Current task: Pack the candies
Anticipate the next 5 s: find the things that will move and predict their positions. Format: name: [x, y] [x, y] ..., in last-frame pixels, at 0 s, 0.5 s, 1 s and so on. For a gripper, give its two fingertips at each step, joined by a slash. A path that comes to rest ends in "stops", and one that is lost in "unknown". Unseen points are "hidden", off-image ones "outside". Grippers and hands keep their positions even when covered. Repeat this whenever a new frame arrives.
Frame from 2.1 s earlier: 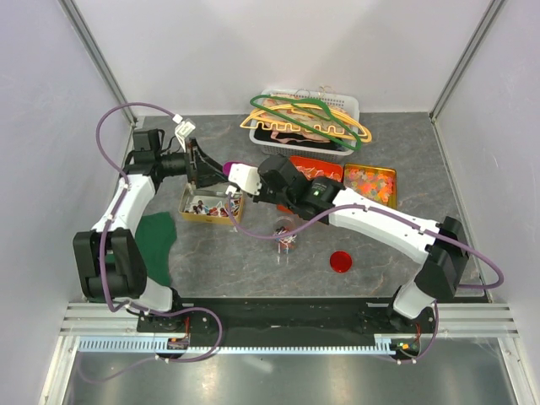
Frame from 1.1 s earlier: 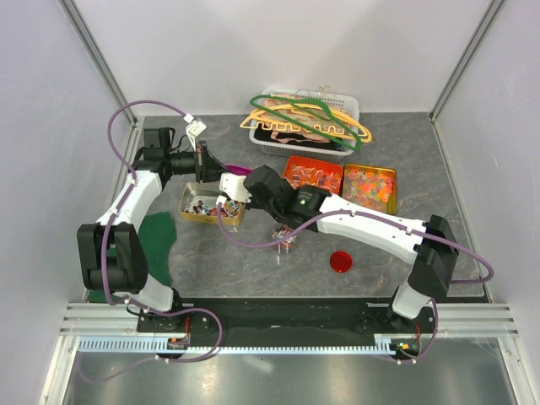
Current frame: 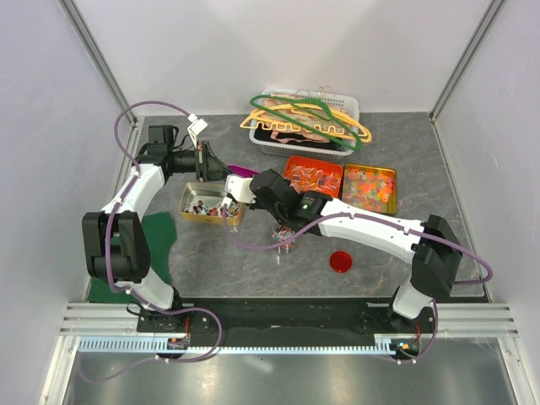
robot's left gripper: [237, 176]/[237, 176] [236, 176]/[236, 176] [236, 177]/[236, 177] [236, 177]/[236, 177] [236, 178]/[236, 178] [236, 178]/[236, 178] [236, 178]/[236, 179] [227, 170]/[229, 173] [196, 152]/[206, 157] [174, 191]/[194, 193] [174, 202]/[188, 204]

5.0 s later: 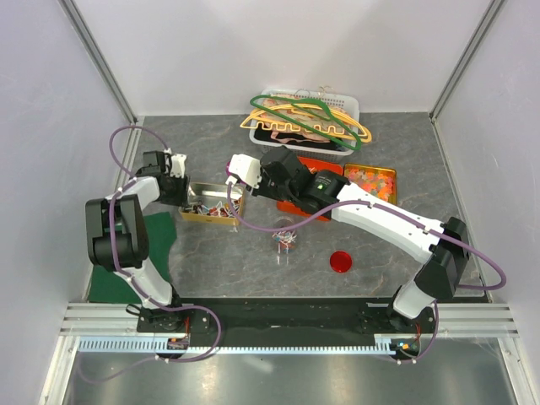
gold tin of lollipops: [211, 203] [213, 205] [221, 208] [226, 206] [221, 205] [219, 207] [215, 210] [211, 207] [208, 206] [204, 208] [203, 207]
purple plastic scoop: [257, 175] [258, 176] [259, 177] [252, 181] [245, 192] [240, 197] hidden hidden hidden hidden hidden
robot's left gripper: [176, 202]/[187, 203] [188, 200]/[188, 200] [202, 198]/[202, 198] [212, 196]/[212, 196] [197, 197]/[197, 197] [199, 198]/[199, 198] [195, 200]/[195, 200] [187, 195]/[187, 195] [184, 194]/[184, 194] [180, 195]/[180, 195] [180, 191]/[180, 191]
robot's right gripper: [267, 184]/[270, 175] [268, 183]/[270, 175] [269, 181]/[270, 173] [268, 181]/[268, 172] [268, 189]/[266, 181] [260, 200]/[256, 193] [250, 211]/[247, 203] [245, 215]/[244, 208] [241, 219]/[241, 211] [234, 225]/[235, 218] [232, 221]/[233, 214]

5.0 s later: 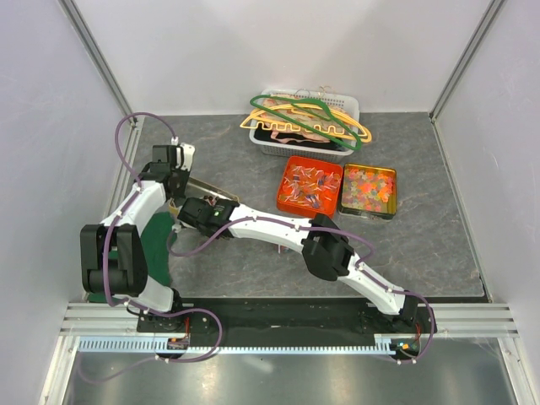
gold tin of lollipops: [203, 207] [203, 205] [207, 202] [211, 202] [213, 203] [217, 205] [220, 208] stops
purple plastic scoop: hidden hidden hidden hidden hidden hidden hidden [242, 195] [262, 188] [291, 201] [303, 214]
robot's left gripper: [180, 191]/[180, 191] [182, 191]/[182, 191] [185, 188]/[185, 188] [188, 189]/[188, 189] [191, 190]/[191, 190] [199, 195]/[199, 195] [200, 195]/[200, 195] [200, 199]/[200, 199] [199, 203]/[199, 203] [193, 201]/[209, 204] [186, 197]/[208, 200]
robot's right gripper: [232, 221]/[233, 214] [229, 227]/[230, 219] [234, 222]/[235, 215] [238, 218]/[239, 210] [241, 218]/[242, 211] [236, 212]/[239, 205] [244, 211]/[247, 204] [248, 202]/[251, 195] [273, 190]/[275, 183] [308, 206]/[309, 198] [321, 223]/[321, 214]

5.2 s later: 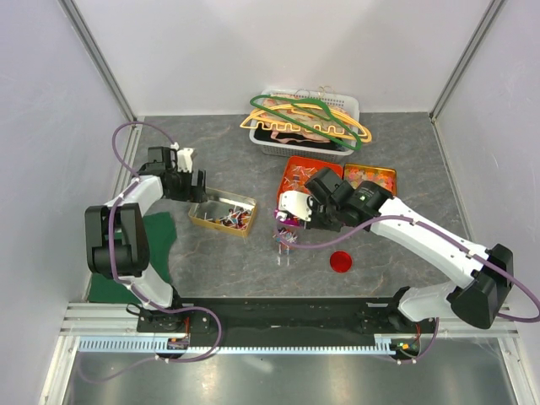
purple plastic scoop: [307, 218] [315, 221] [320, 223] hidden hidden hidden hidden [325, 206] [306, 185] [284, 180] [273, 182]
robot's right gripper: [323, 224]/[324, 216] [334, 225]/[334, 217] [338, 224]/[337, 215] [337, 222]/[336, 214] [335, 221]/[334, 212] [334, 219]/[332, 211] [332, 217]/[329, 209] [328, 207]/[325, 199] [305, 187]/[303, 179] [284, 181]/[281, 173] [272, 184]/[269, 176]

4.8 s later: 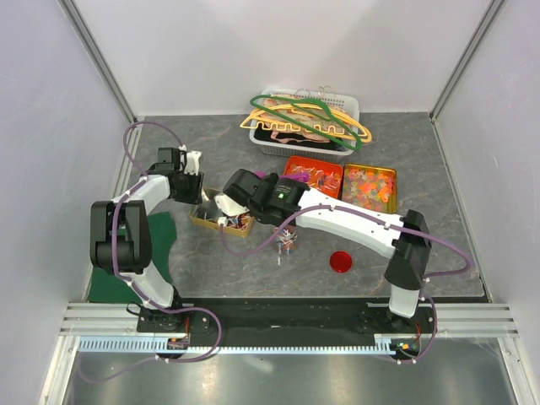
gold tin of lollipops: [223, 212] [222, 212] [227, 215] [226, 221] [220, 225] [213, 223] [212, 219] [210, 219] [209, 218] stops
purple plastic scoop: [276, 181] [269, 184] [269, 180] [270, 180] [266, 185] [252, 196] [242, 205] [239, 209] [235, 213] [232, 217] [230, 218]
robot's left gripper: [192, 200]/[201, 201] [197, 204]/[199, 204] [208, 205]/[208, 205] [213, 212]/[213, 212] [199, 217]/[199, 217] [191, 211]/[191, 211] [191, 208]/[191, 208] [190, 208]/[190, 208] [188, 208]/[188, 208] [183, 204]/[183, 204] [180, 202]/[180, 202]
robot's right gripper: [276, 183]/[273, 175] [269, 186]/[266, 178] [268, 180]/[265, 172] [268, 177]/[266, 169] [271, 183]/[268, 175] [258, 201]/[254, 194] [254, 206]/[250, 200] [253, 211]/[249, 204] [246, 215]/[244, 208] [240, 221]/[238, 214] [236, 221]/[234, 214]

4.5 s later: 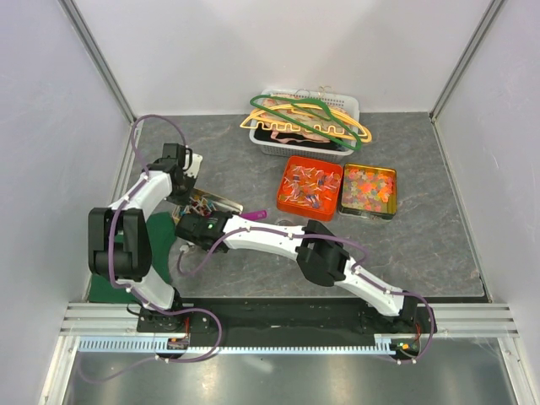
gold tin of lollipops: [207, 217] [205, 216] [203, 216] [206, 216] [212, 217] [216, 217] [218, 217] [225, 222] [231, 227] [227, 225] [219, 221]
purple plastic scoop: [232, 218] [230, 219] [228, 219] [227, 220] [227, 221] hidden hidden hidden [256, 204] stops
robot's left gripper: [183, 204]/[183, 204] [179, 203]/[179, 203] [180, 203]/[180, 203] [180, 203]/[180, 203] [190, 205]/[190, 205] [192, 206]/[192, 206] [193, 206]/[193, 206] [205, 214]/[205, 214] [212, 218]/[212, 218] [210, 218]/[210, 218] [195, 212]/[195, 212]
robot's right gripper: [239, 221]/[237, 214] [236, 221]/[234, 215] [234, 222]/[232, 215] [234, 221]/[232, 214] [225, 224]/[224, 217] [225, 226]/[225, 219] [243, 222]/[242, 215] [251, 211]/[250, 204] [262, 202]/[260, 195] [262, 213]/[258, 207] [268, 204]/[264, 198]

